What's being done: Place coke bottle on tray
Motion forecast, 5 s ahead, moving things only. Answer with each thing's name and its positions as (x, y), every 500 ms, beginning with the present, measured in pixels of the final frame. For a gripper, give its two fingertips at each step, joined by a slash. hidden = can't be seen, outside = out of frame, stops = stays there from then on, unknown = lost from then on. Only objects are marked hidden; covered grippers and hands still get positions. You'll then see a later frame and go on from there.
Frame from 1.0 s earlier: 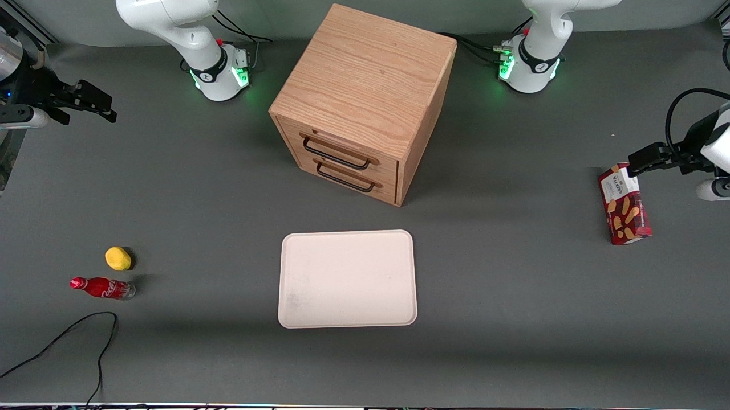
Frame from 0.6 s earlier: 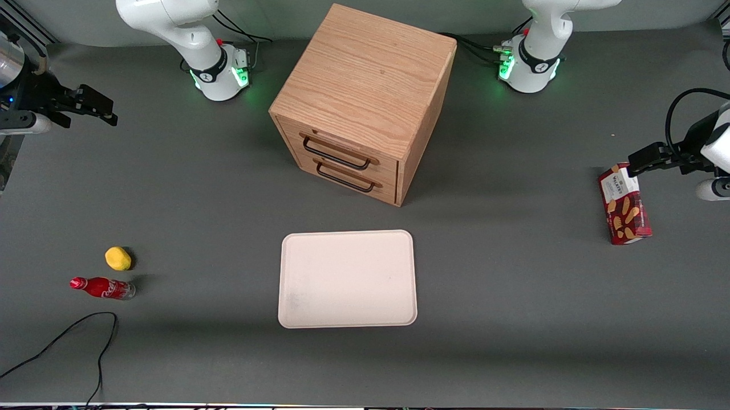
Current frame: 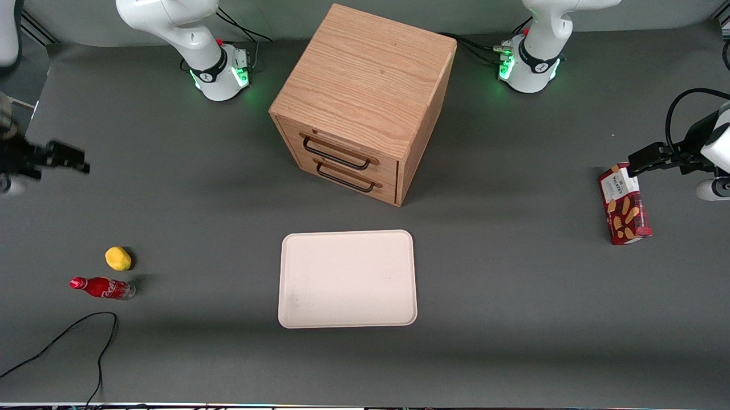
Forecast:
red coke bottle: (104, 288) (104, 288) (104, 288) (104, 288) (104, 288) (104, 288) (105, 287) (109, 283) (112, 279) (144, 268) (179, 256)
gripper: (44, 176)/(88, 170) (31, 239)/(72, 226) (48, 268)/(85, 253) (66, 283)/(100, 268) (65, 287)/(99, 271) (70, 288)/(99, 275) (76, 290)/(95, 282) (81, 289)/(93, 283) (87, 283)/(98, 277) (66, 271)/(79, 264) (108, 258)/(122, 252)

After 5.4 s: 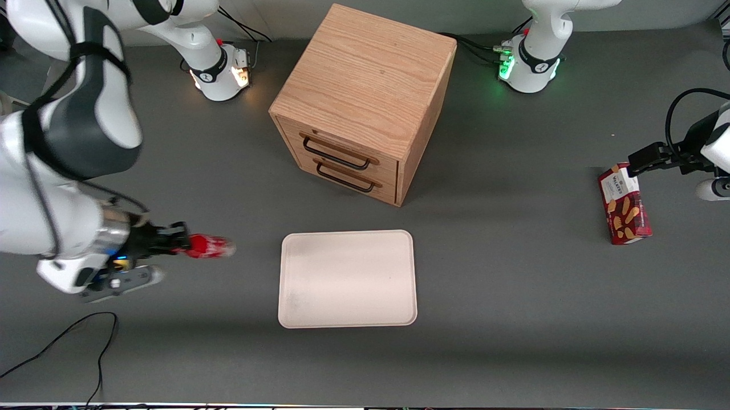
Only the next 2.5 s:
red coke bottle: (206, 246) (255, 265) (280, 290) (290, 303) stops
gripper: (176, 250)/(189, 245) (229, 270)/(242, 266) (261, 291)/(274, 287) (272, 302)/(283, 298) (268, 306)/(291, 300) (234, 287)/(273, 278)

